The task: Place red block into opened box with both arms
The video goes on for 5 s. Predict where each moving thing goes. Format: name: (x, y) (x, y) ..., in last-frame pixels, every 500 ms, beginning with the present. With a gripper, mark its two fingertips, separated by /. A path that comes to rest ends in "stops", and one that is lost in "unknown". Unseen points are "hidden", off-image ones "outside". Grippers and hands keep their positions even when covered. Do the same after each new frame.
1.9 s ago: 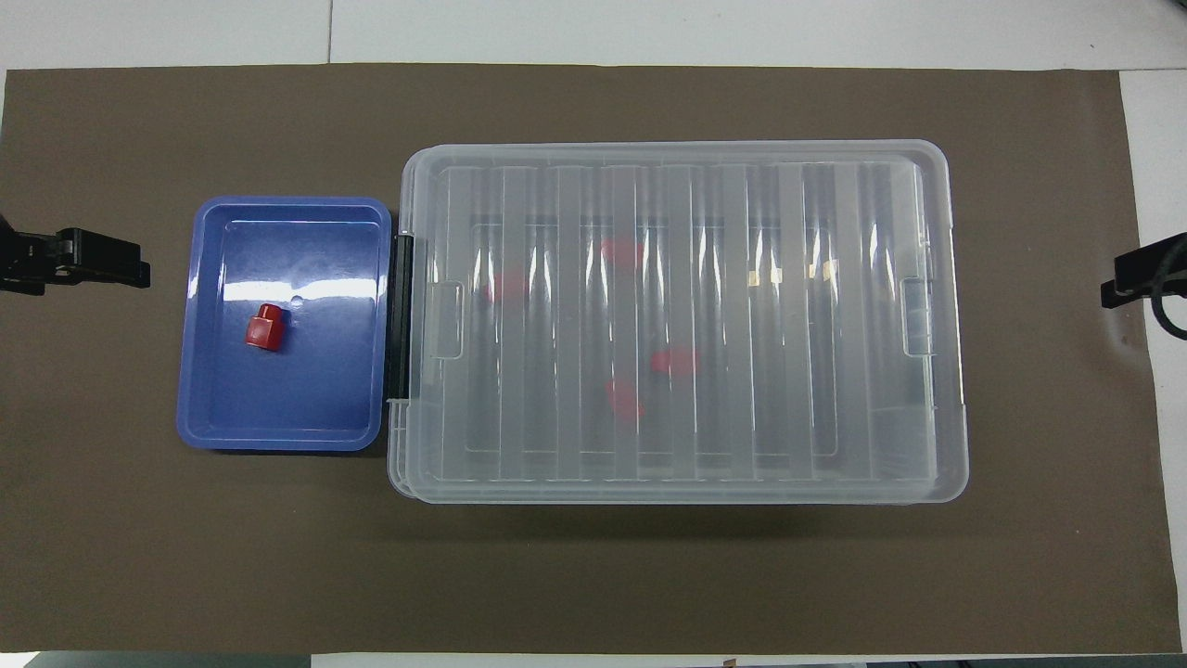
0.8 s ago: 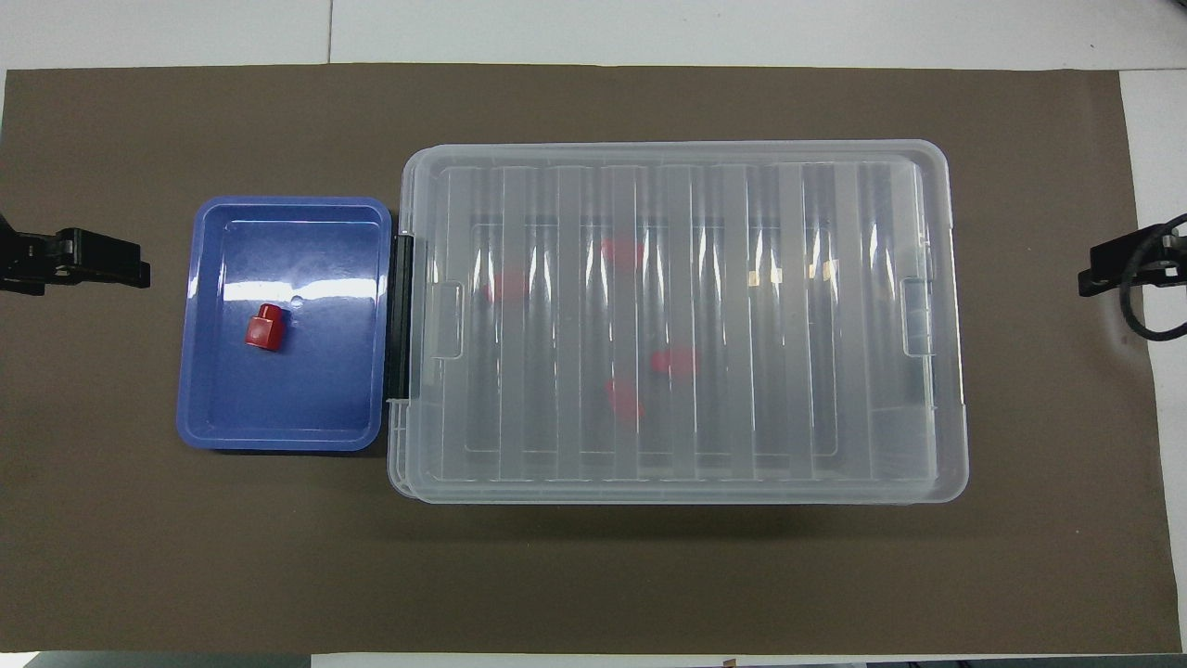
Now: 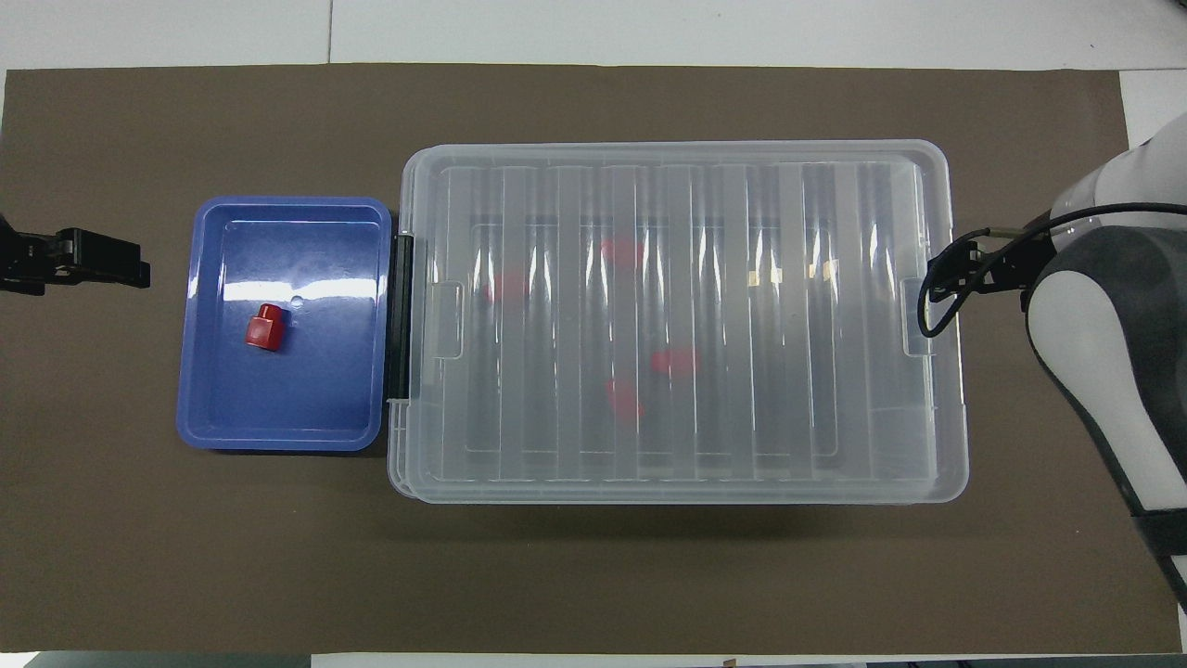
clear ribbed plastic lid: (684, 323) (684, 323) (684, 323) (702, 323) (756, 323) (822, 327) (863, 330) (889, 330) stops
red block: (265, 328) (265, 328) (265, 328) (265, 328) (265, 328) (265, 328) (265, 328) (265, 328) (263, 327) (248, 313) (289, 283)
robot's left gripper: (133, 271)/(32, 280) (133, 271)/(32, 280) (133, 271)/(32, 280) (133, 271)/(32, 280) (165, 267)/(72, 275) (228, 296)/(148, 301) (272, 315)/(203, 315) (283, 330)/(232, 327) (277, 336)/(243, 333) (249, 327)/(225, 325) (237, 294)/(206, 294)
robot's right gripper: (1022, 300)/(938, 293) (1010, 317)/(929, 309) (1009, 329)/(929, 321) (1032, 332)/(953, 327) (1085, 322)/(1007, 323) (1154, 321)/(1078, 328) outside/(1118, 337) outside/(1149, 345) outside/(1153, 343) outside/(1142, 308) (1158, 245)/(1067, 253)

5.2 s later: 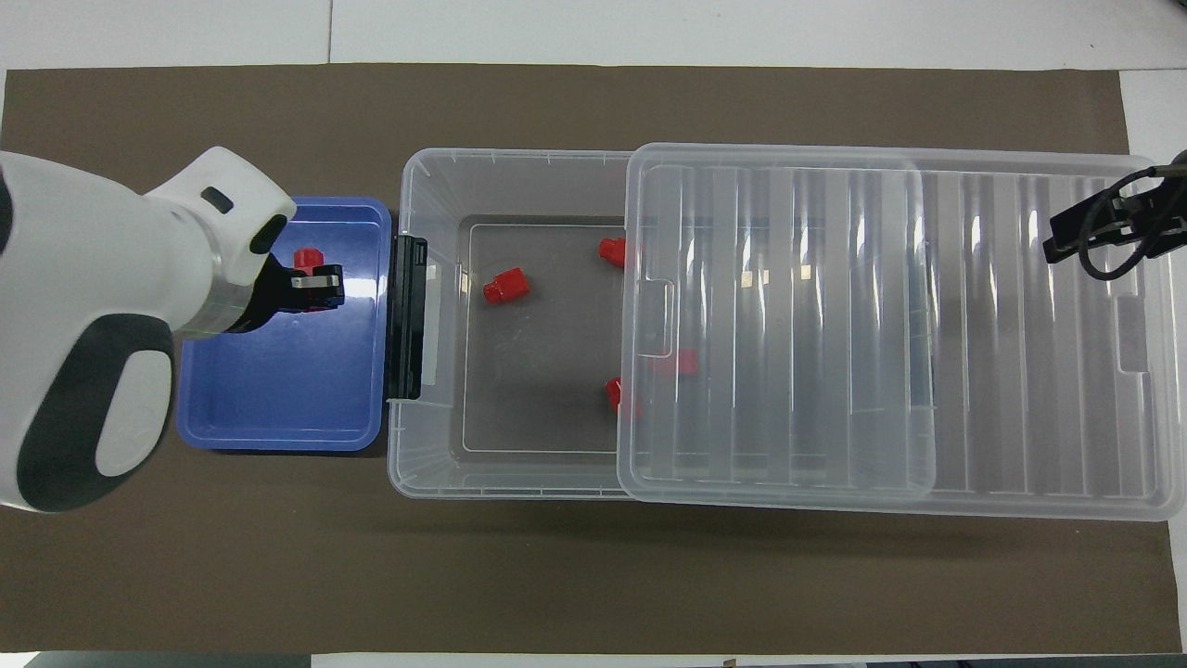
red block: (306, 271) hidden hidden hidden hidden hidden (529, 353) stops
robot's left gripper: (322, 292)/(290, 296) (471, 319)/(442, 328) (524, 337)/(498, 346) (534, 343)/(511, 352) (542, 355)/(520, 364) (553, 337)/(492, 362) (509, 320)/(434, 349) (348, 278)/(266, 288) (207, 256)/(118, 266) (140, 259)/(44, 271) (129, 268)/(33, 279)
robot's right gripper: (1146, 246)/(1054, 252) (1163, 248)/(1063, 249) (1166, 275)/(1067, 276) (1164, 271)/(1065, 272) (1165, 271)/(1065, 272) (1169, 272)/(1070, 272) outside/(1149, 280) outside outside outside (1148, 315)/(1148, 315)

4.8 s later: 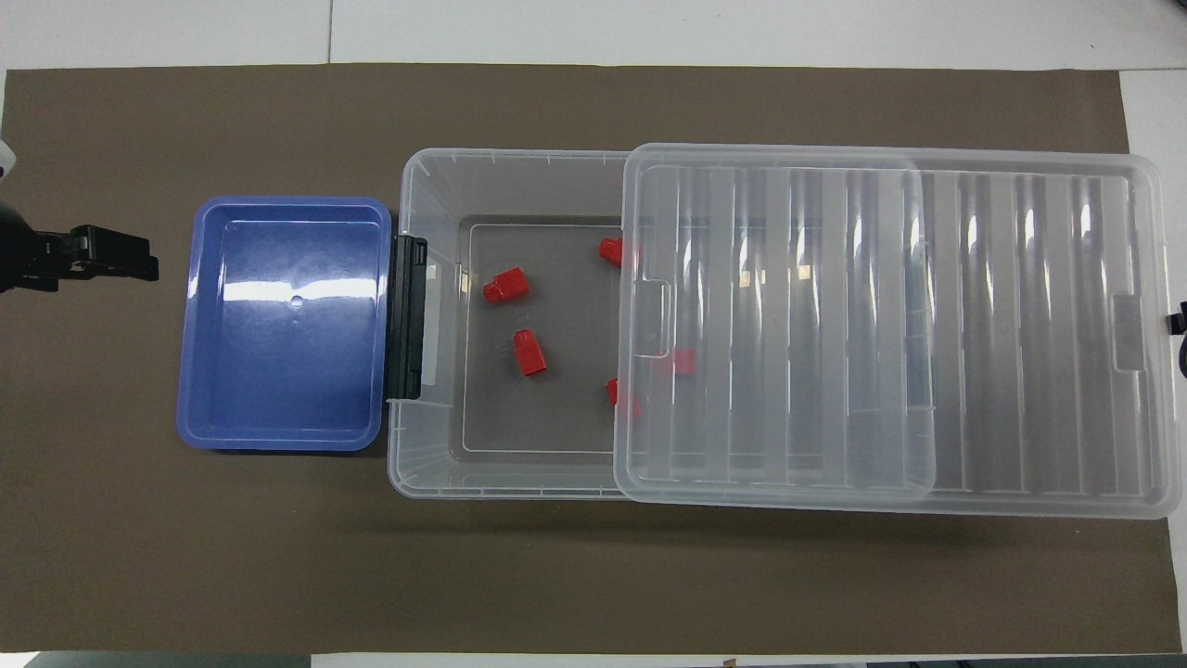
clear ribbed plastic lid: (894, 330) (851, 326) (808, 323) (769, 323) (741, 323) (715, 323) (698, 323) (689, 323) stops
robot's right gripper: (1167, 319)/(1167, 319) (1127, 310)/(1126, 310) (1086, 302)/(1085, 302) (1041, 296)/(1040, 296) (1006, 299)/(1006, 299) (980, 299)/(980, 299) (967, 298)/(967, 298) (958, 298)/(957, 298) (953, 298)/(952, 298) (1040, 293)/(1026, 291) (1168, 306)/(1079, 295)

